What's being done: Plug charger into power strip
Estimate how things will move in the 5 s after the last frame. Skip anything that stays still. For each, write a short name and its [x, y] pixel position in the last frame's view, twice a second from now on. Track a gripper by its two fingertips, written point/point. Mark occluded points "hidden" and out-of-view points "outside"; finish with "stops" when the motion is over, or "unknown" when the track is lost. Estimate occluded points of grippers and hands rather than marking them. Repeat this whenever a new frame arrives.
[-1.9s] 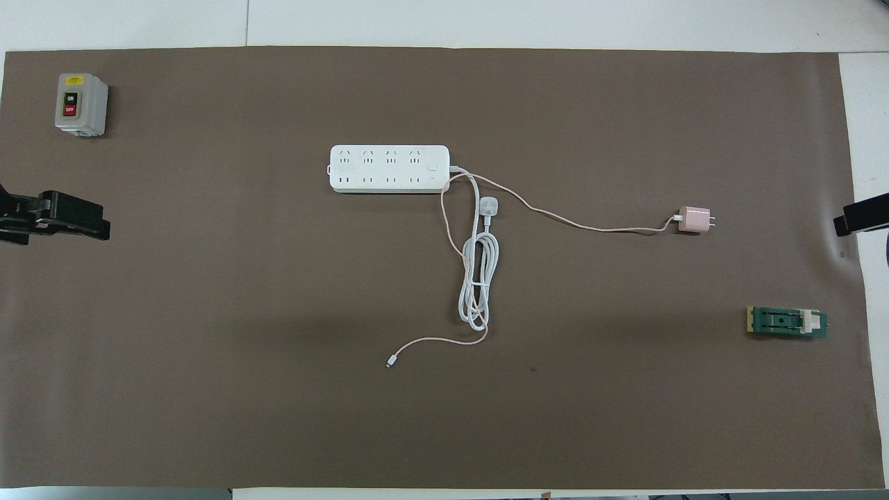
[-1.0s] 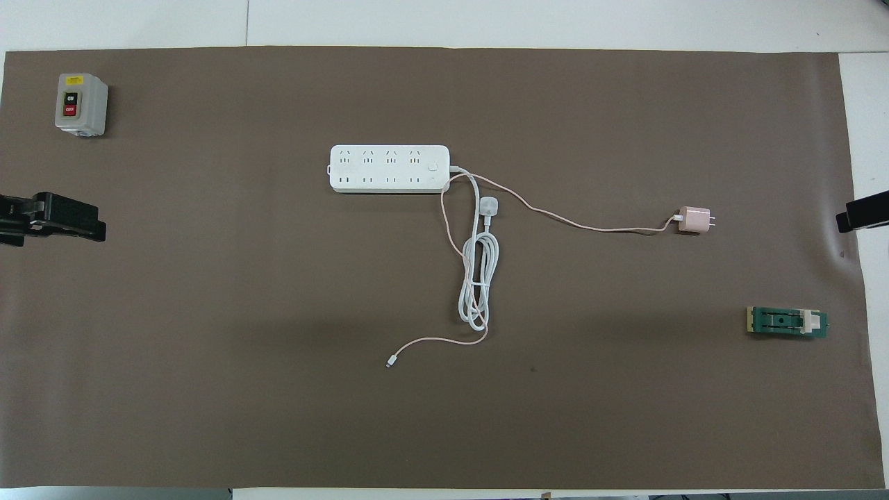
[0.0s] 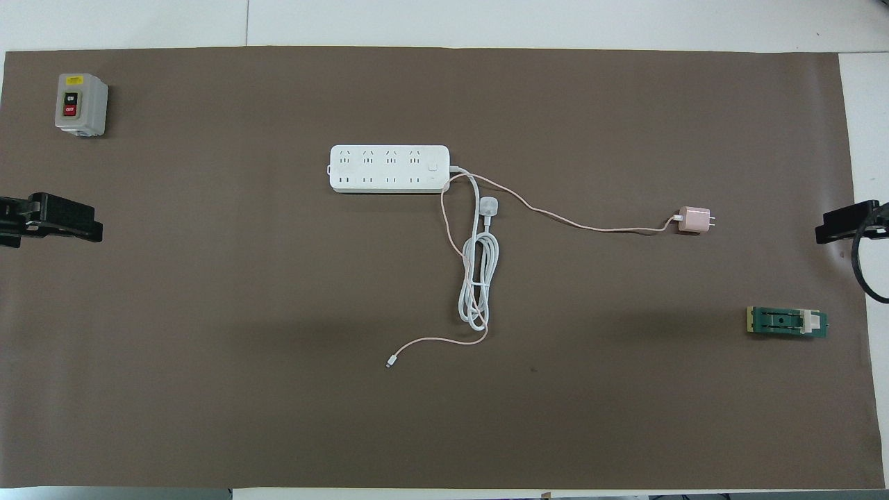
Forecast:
pink charger: [694, 219] [694, 219] [694, 219] [694, 219] [694, 219] [694, 219] [689, 212] [674, 189] [602, 173] [532, 164] [439, 172]
robot's left gripper: [94, 233]/[16, 239] [93, 231]/[15, 237] [58, 218]/outside [94, 207]/[20, 215] [234, 201]/[185, 211] [329, 160]/[305, 188] [343, 142]/[328, 176] [362, 130]/[354, 168] [367, 141]/[368, 160] [329, 132]/[338, 149] [328, 124]/[339, 146]
robot's right gripper: [856, 248]/[792, 228] [766, 250]/[734, 202] [726, 243]/[721, 191] [703, 246]/[701, 198] [698, 245]/[697, 197] [695, 243]/[694, 199] [691, 232]/[690, 208] [678, 207]/[676, 181] [588, 189]/[583, 158] [489, 187]/[486, 155] [422, 198]/[420, 165]

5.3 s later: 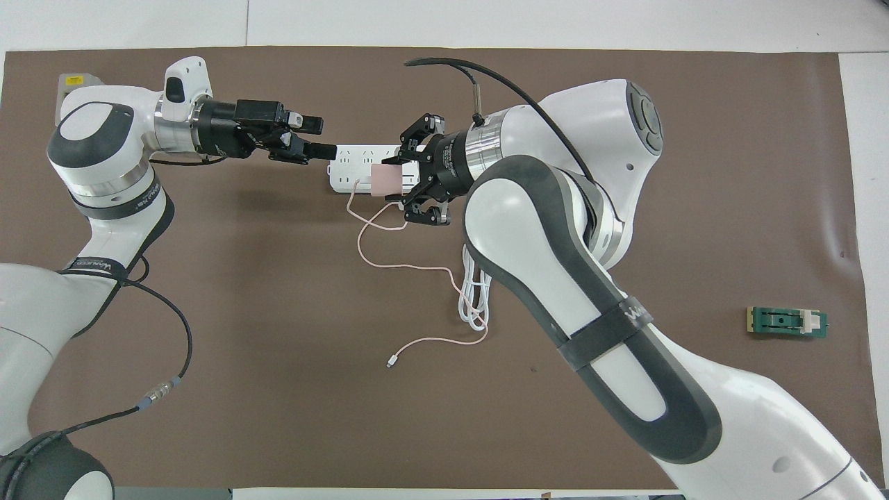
pink charger: [386, 178] [357, 166] [341, 151] [338, 148] [338, 149] [339, 150] [340, 149] [340, 149] [341, 149] [329, 150] [296, 150]
robot's left gripper: [321, 125]/[334, 150] [308, 125]/[324, 152] [305, 131]/[321, 159] [305, 141]/[321, 163] [306, 145]/[320, 163] [303, 146]/[317, 162] [314, 139]/[326, 156] [329, 139]/[339, 156] [338, 144]/[343, 153] [339, 146]/[342, 151] [280, 148]/[279, 150]
robot's right gripper: [390, 198]/[388, 166] [356, 183]/[354, 151] [342, 169]/[340, 137] [340, 167]/[338, 135] [340, 168]/[339, 136] [342, 169]/[340, 136] [342, 168]/[341, 136] [343, 168]/[341, 136] [343, 168]/[341, 136] [342, 169]/[341, 134] [368, 162]/[369, 100]

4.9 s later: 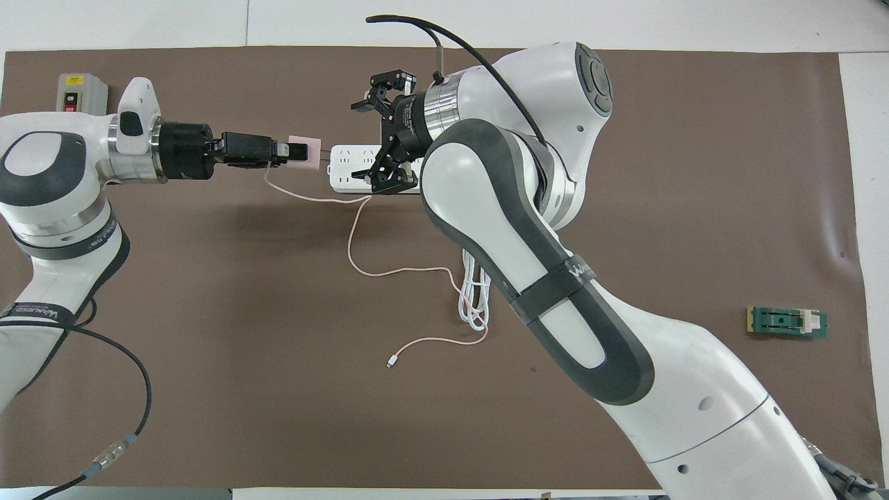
pink charger: [304, 151] [240, 144] [96, 183] [108, 177] [90, 179] [110, 171] [184, 155] [269, 142] [323, 147] [335, 155] [337, 161]
robot's left gripper: [290, 149]/[289, 152] [193, 159]/[181, 162] [103, 184]/[82, 181] [118, 177]/[96, 173] [98, 177]/[73, 175] [111, 166]/[86, 174] [201, 141]/[184, 156] [267, 130]/[260, 149] [329, 143]/[327, 160] [330, 145]/[329, 161] [338, 154]/[337, 170]
robot's right gripper: [362, 167]/[362, 105] [464, 116]/[469, 51] [554, 110]/[558, 43] [643, 142]/[621, 78] [756, 173]/[709, 129] [845, 188]/[776, 180] outside/[824, 218] outside/[825, 219] outside/[832, 230] stops

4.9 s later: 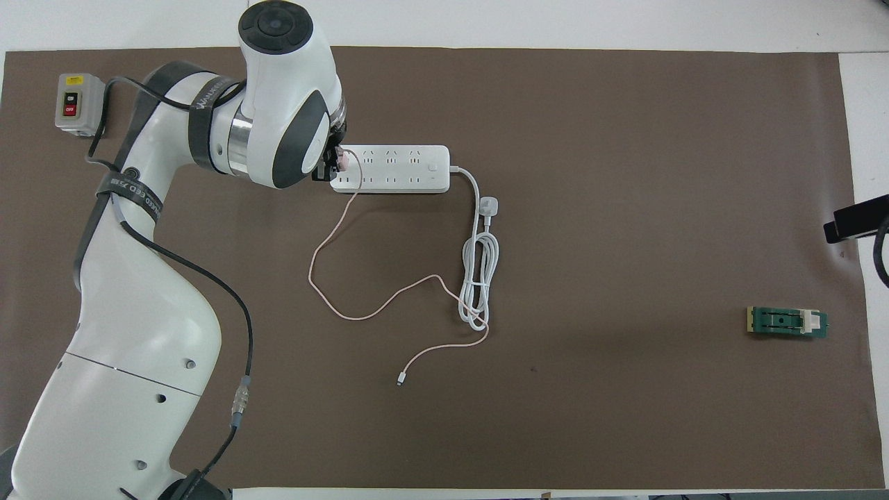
pink charger: [336, 160] [343, 168] [346, 171] [346, 171] [345, 172] [343, 174] stops

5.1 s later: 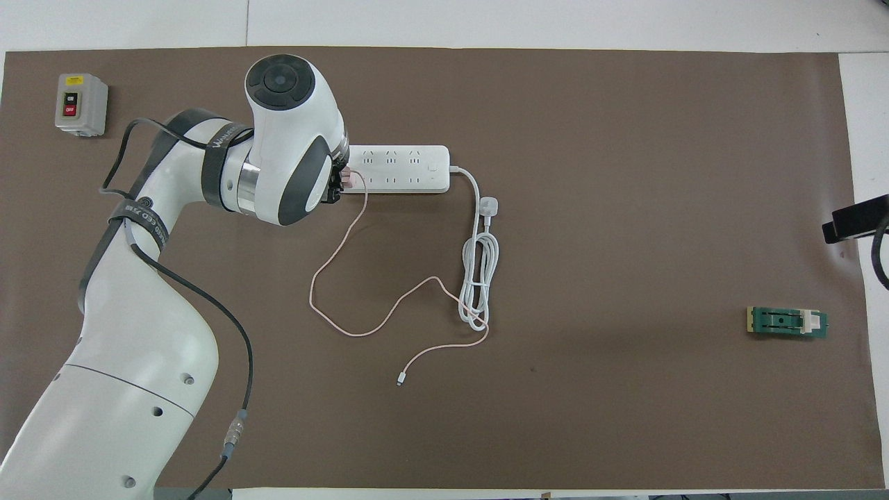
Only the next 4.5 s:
robot's left gripper: [340, 166]/[339, 185] [284, 119]/[267, 171] [177, 111]/[128, 152] [96, 128]/[29, 148] [66, 142]/outside [60, 185]/outside [91, 195]/[14, 208] [94, 214]/[18, 226] [112, 219]/[36, 225] [111, 219]/[35, 224]

